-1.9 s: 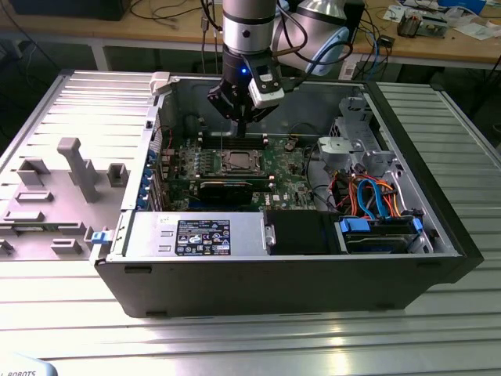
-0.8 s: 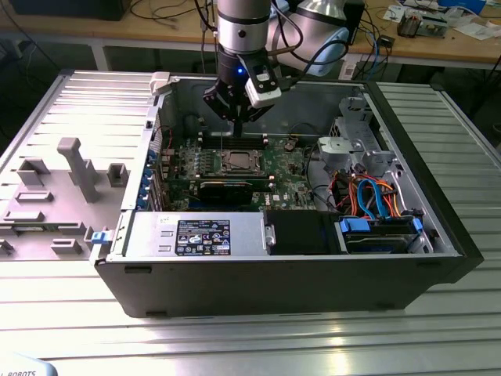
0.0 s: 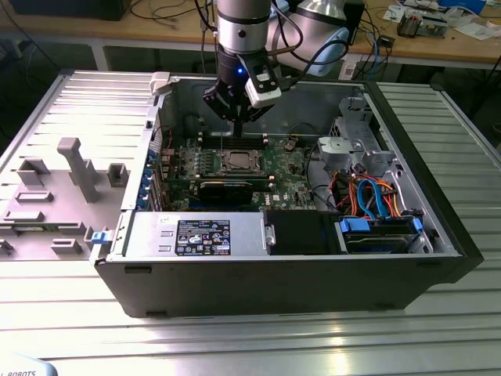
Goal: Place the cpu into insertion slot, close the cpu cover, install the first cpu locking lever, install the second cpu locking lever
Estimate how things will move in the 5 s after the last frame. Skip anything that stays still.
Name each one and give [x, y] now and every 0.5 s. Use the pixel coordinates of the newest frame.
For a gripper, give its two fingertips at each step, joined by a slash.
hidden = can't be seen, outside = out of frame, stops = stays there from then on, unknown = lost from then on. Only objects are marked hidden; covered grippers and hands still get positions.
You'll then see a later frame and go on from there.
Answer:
metal cpu locking lever: [222, 140] [222, 140] [222, 140] [222, 140] [222, 140] [222, 140] [224, 140] [230, 141] [236, 142] stops
gripper: [238, 135]/[237, 135] [238, 135]/[237, 135] [238, 135]/[237, 135] [234, 134]/[234, 134] [217, 132]/[216, 132] [218, 130]/[217, 130] [220, 130]/[220, 130] stops

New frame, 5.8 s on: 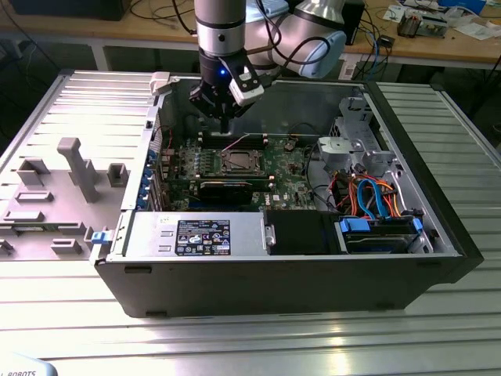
gripper: [225, 131]/[224, 131] [226, 135]/[226, 135] [228, 136]/[228, 136] [228, 136]/[228, 136] [228, 136]/[228, 136] [228, 136]/[228, 136] [231, 138]/[230, 138] stops

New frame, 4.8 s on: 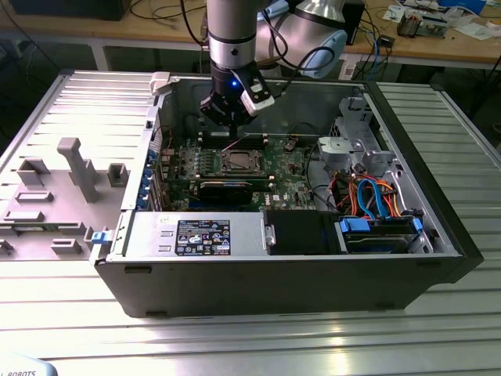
gripper: [233, 137]/[233, 137] [235, 137]/[234, 137] [237, 137]/[237, 137] [240, 137]/[240, 137] [242, 138]/[242, 138] [244, 140]/[244, 140] [245, 141]/[245, 141] [246, 143]/[246, 143] [247, 145]/[246, 145] stops

